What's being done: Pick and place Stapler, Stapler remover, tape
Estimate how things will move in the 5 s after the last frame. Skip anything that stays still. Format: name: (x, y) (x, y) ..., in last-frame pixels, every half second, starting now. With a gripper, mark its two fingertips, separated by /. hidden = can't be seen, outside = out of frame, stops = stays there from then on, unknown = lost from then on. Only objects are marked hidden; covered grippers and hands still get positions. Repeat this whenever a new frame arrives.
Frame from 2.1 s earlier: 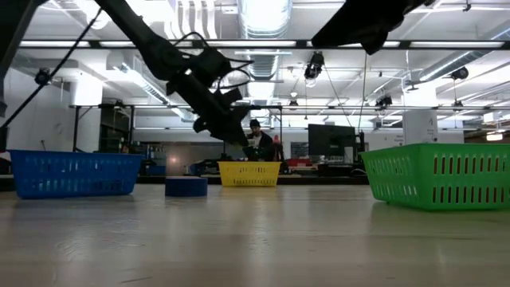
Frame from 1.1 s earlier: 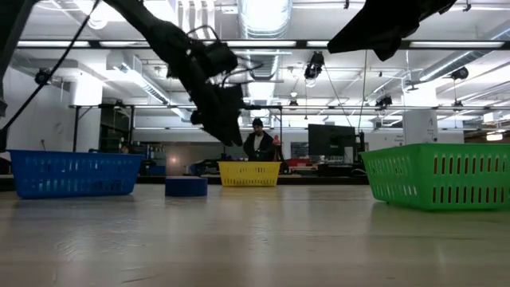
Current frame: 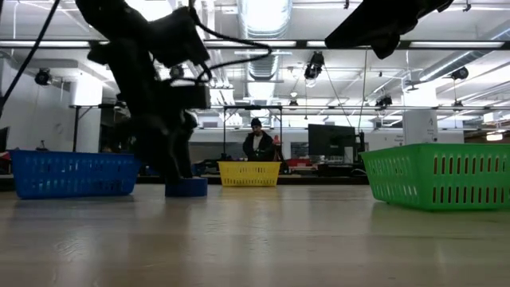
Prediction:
blue tape roll: (186, 187) (195, 177) (229, 124) hidden hidden hidden hidden hidden (321, 3) (393, 82) (423, 132)
robot's left gripper: (188, 170)/(178, 177) (194, 176)/(192, 178) (258, 35)/(257, 31) outside outside outside outside outside outside outside outside
robot's right gripper: (326, 46)/(326, 46) (327, 49)/(327, 49) (319, 40)/(319, 41) outside outside outside outside outside (321, 11)/(321, 13) (398, 86)/(398, 87) (419, 126)/(418, 127)

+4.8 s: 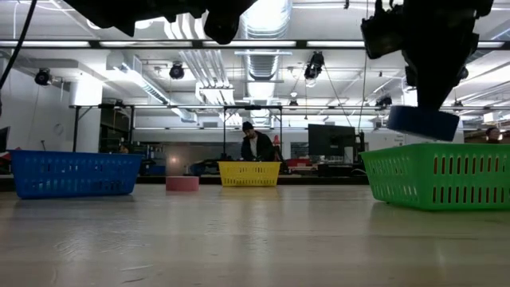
blue tape roll: (423, 124) (423, 144) hidden hidden hidden hidden hidden hidden hidden hidden hidden
red tape roll: (182, 183) (182, 183) (182, 183) (182, 183) (182, 183) (182, 183) (183, 183) (184, 183) (186, 183) (188, 183) (218, 151)
robot's left gripper: outside outside outside (222, 96)/(228, 96) (197, 140)/(201, 140) (187, 166)/(189, 170) (186, 170)/(187, 171) (184, 172)/(183, 173) (184, 173)/(184, 175) (188, 176)/(188, 176) (213, 144)/(213, 143)
robot's right gripper: (425, 120)/(424, 121) (426, 138)/(426, 138) (410, 140)/(407, 141) (374, 90)/(374, 97) (367, 89)/(368, 96) (375, 94)/(374, 100) (374, 94)/(373, 99) (374, 95)/(373, 99) (373, 95)/(373, 99) (364, 93)/(364, 95) (340, 80)/(340, 84)

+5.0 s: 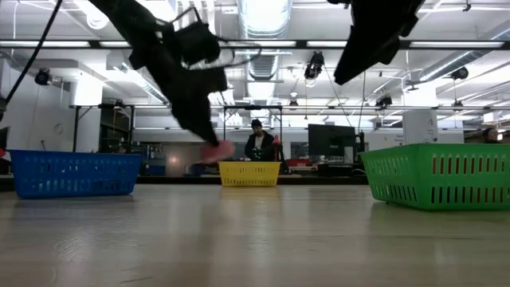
red tape roll: (218, 151) (263, 25) (265, 16) (281, 16) (317, 28) (369, 70) (412, 122) hidden hidden hidden hidden
robot's left gripper: (213, 144)/(213, 143) (254, 7)/(251, 2) outside outside outside (264, 6)/outside (259, 14)/outside (259, 13)/outside (257, 23)/(247, 2) (201, 46)/(201, 45) (155, 68)/(154, 68)
robot's right gripper: (340, 80)/(340, 84) (307, 69)/(314, 70) (282, 17)/(290, 22) (279, 11)/(284, 13) (294, 13)/(295, 13) (396, 72)/(396, 74) (418, 122)/(418, 123) (419, 145)/(418, 148) (397, 131)/(396, 133) (319, 88)/(319, 88) (370, 59)/(370, 59)

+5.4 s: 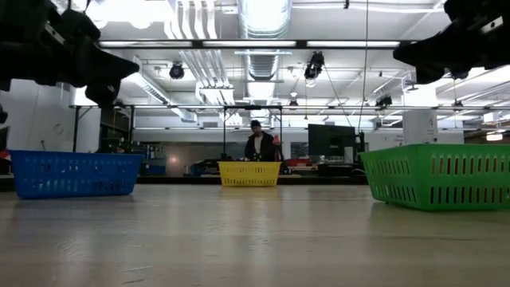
robot's left gripper: (135, 64)/(134, 63) (126, 78)/(126, 78) stops
robot's right gripper: (392, 56)/(392, 56) (405, 82)/(405, 82) stops

